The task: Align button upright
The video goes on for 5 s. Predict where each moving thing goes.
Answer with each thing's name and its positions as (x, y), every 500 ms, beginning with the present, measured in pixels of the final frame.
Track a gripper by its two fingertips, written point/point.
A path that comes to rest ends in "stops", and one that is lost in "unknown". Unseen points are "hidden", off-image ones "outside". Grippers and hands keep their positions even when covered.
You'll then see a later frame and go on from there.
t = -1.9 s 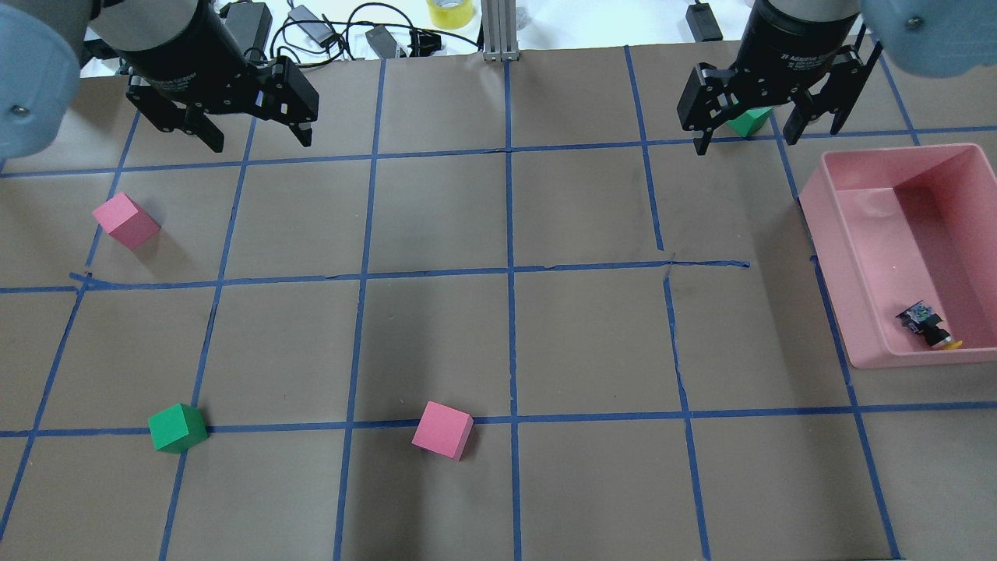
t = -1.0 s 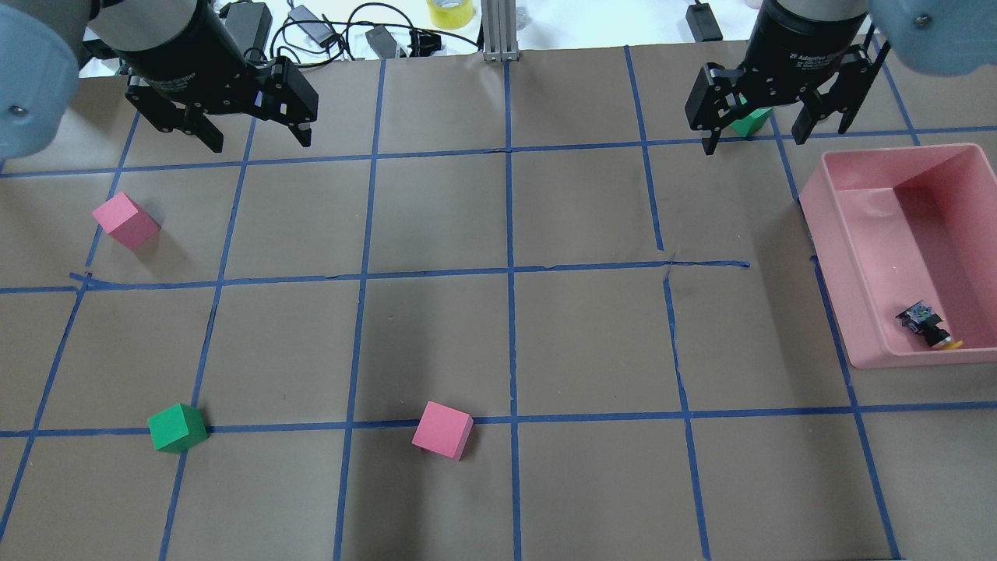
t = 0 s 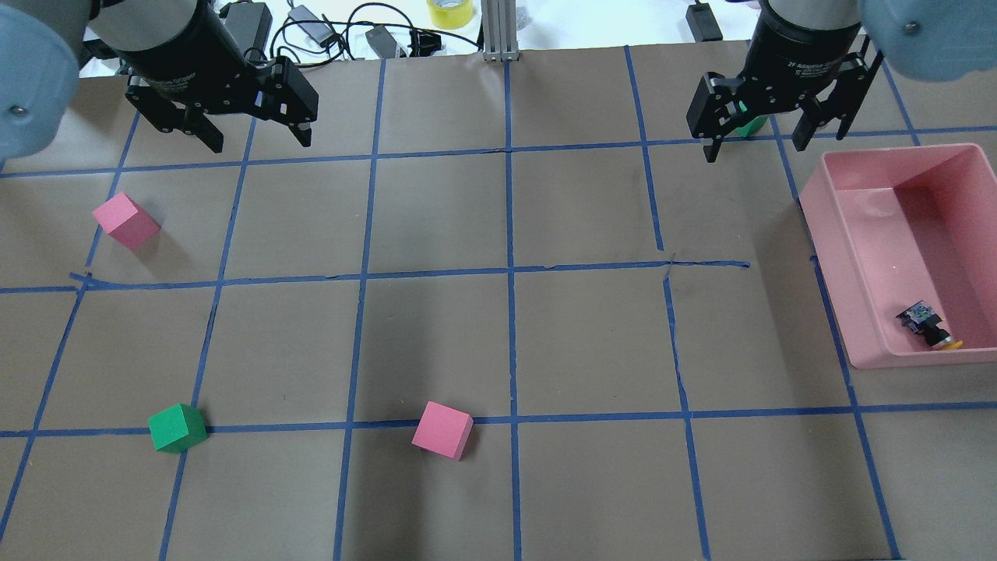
black push button with yellow cap: (929, 326) (929, 326) (929, 326) (929, 326) (929, 326) (929, 326) (929, 326) (932, 326) (937, 326) (946, 326) (949, 326)
robot's right gripper: (713, 156)/(794, 146) (827, 150)/(904, 138) (888, 188)/(955, 170) (911, 241)/(966, 217) (906, 256)/(955, 232) (894, 284)/(941, 262) (897, 303)/(941, 279) (894, 308)/(937, 285) (913, 310)/(938, 297) (930, 301)/(930, 301) (946, 271)/(946, 271)

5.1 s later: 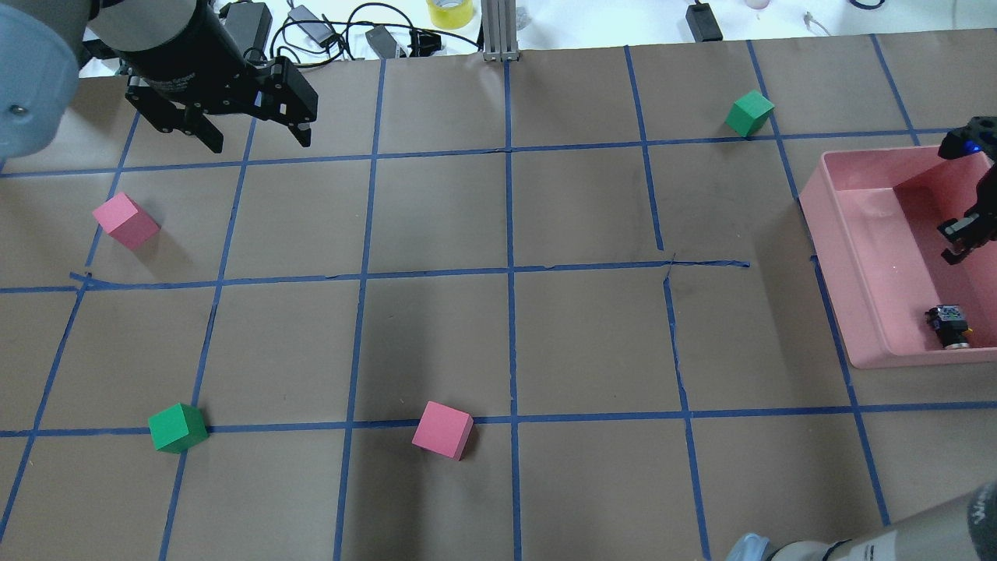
black push button with yellow cap: (949, 326) (949, 326) (949, 326) (949, 326) (949, 326) (949, 329) (953, 333) (958, 335) (958, 335) (960, 332) (969, 319)
robot's right gripper: (951, 259)/(951, 259) (964, 213)/(964, 213) (923, 253)/(951, 243) (898, 284)/(951, 267) (891, 308)/(943, 294) (887, 321)/(940, 311) (888, 329)/(943, 320) (906, 326)/(964, 315) (906, 326)/(963, 313) (904, 329)/(960, 315) (895, 323)/(943, 304)

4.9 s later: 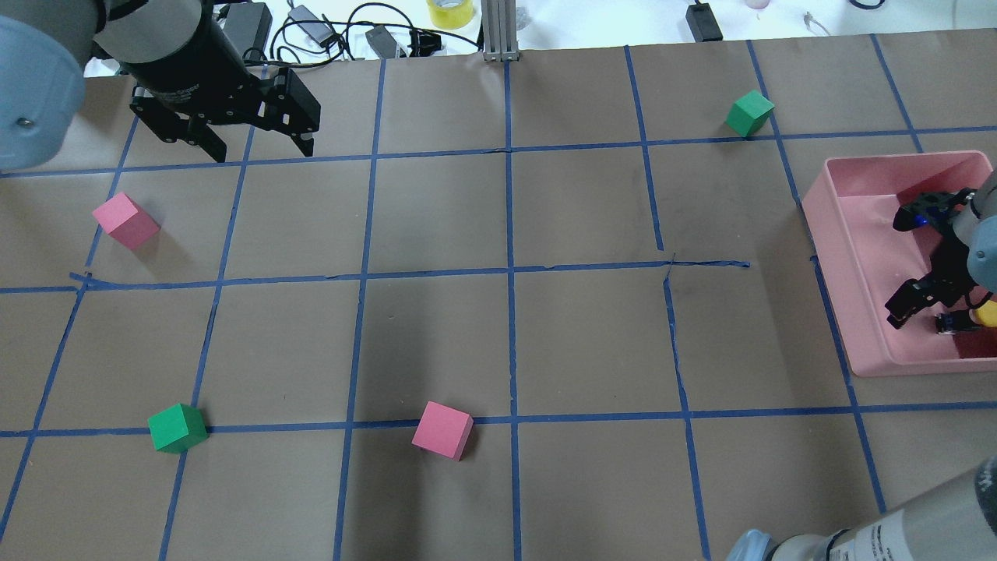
robot's right gripper: (896, 324)/(944, 305) (894, 322)/(939, 299) (896, 319)/(941, 296) (891, 299)/(938, 278) (886, 286)/(935, 266) (889, 285)/(939, 266) (908, 302)/(961, 281) (912, 317)/(964, 296) (911, 331)/(963, 312) (912, 336)/(965, 319) (913, 339)/(966, 321)

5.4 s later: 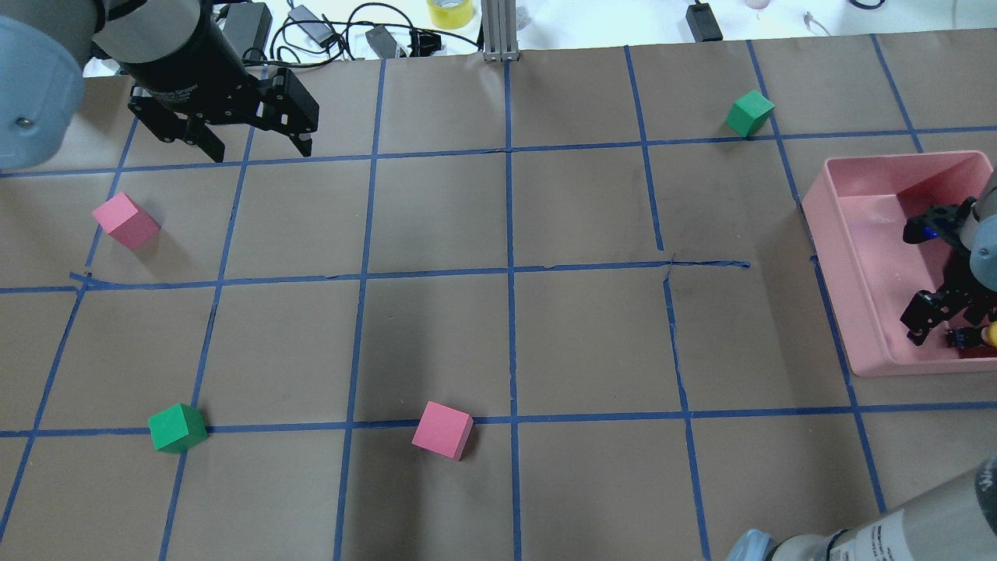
robot's right gripper: (916, 341)/(970, 323) (917, 341)/(971, 323) (920, 333)/(977, 318) (924, 328)/(982, 312) (927, 334)/(985, 318) (937, 335)/(994, 320) (956, 328)/(976, 324) (975, 311)/(975, 311) (970, 301)/(991, 296) (949, 314)/outside (947, 328)/outside

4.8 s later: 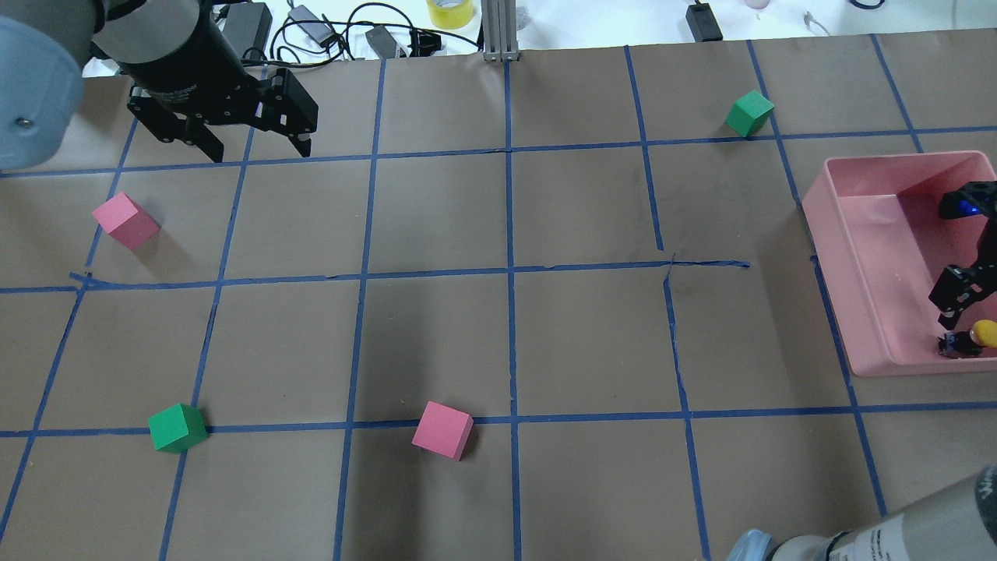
black push button with yellow cap: (970, 340) (970, 340) (970, 340) (972, 340) (973, 327) (971, 280) (954, 191) (864, 104) (722, 71) (601, 80) (550, 102)
robot's right gripper: (948, 325)/outside (943, 334)/outside (954, 342)/outside (964, 347)/outside (972, 343)/outside (971, 296)/outside (969, 200)/outside (875, 109)/(904, 97) (708, 83)/(731, 66) (599, 94)/(621, 78) (549, 117)/(570, 101)

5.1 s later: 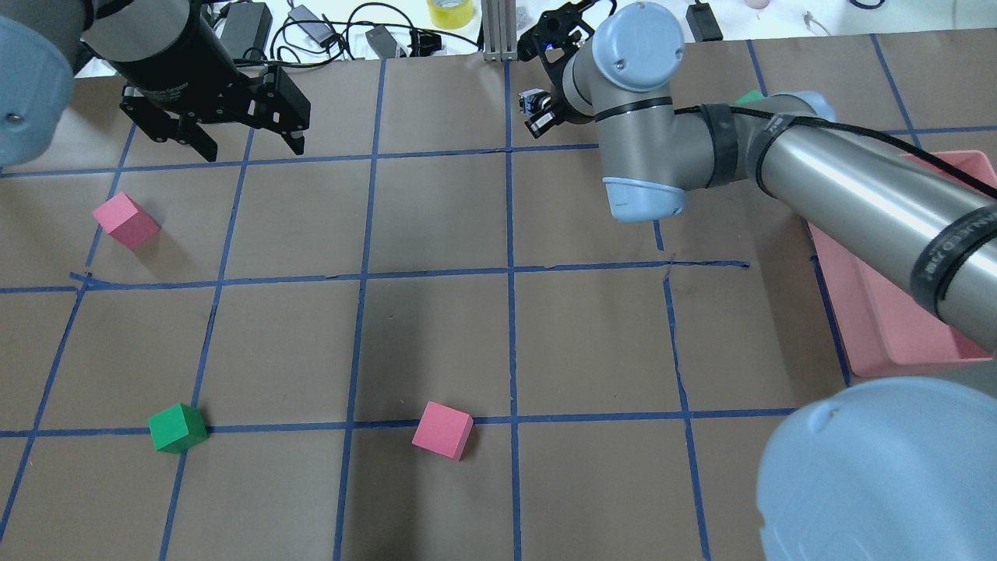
black push button with yellow cap: (542, 106) (531, 131) (519, 156) (510, 177) (504, 186) (498, 195) (496, 200) stops
robot's left gripper: (218, 155)/(298, 148) (218, 155)/(298, 148) (218, 155)/(298, 148) (218, 156)/(298, 148) (219, 156)/(298, 148) (218, 155)/(298, 148) (217, 155)/(297, 147) (217, 155)/(297, 147) (217, 155)/(297, 147) (224, 160)/(303, 152) (282, 187)/(356, 174)
robot's right gripper: (543, 120)/(563, 105) (531, 146)/(551, 133) (522, 171)/(543, 159) (506, 187)/(527, 176) (499, 198)/(520, 188) (498, 201)/(519, 193) (494, 202)/(515, 195) (487, 205)/(514, 197) (473, 206)/(518, 197) (484, 197)/(539, 188) (560, 172)/(619, 162)

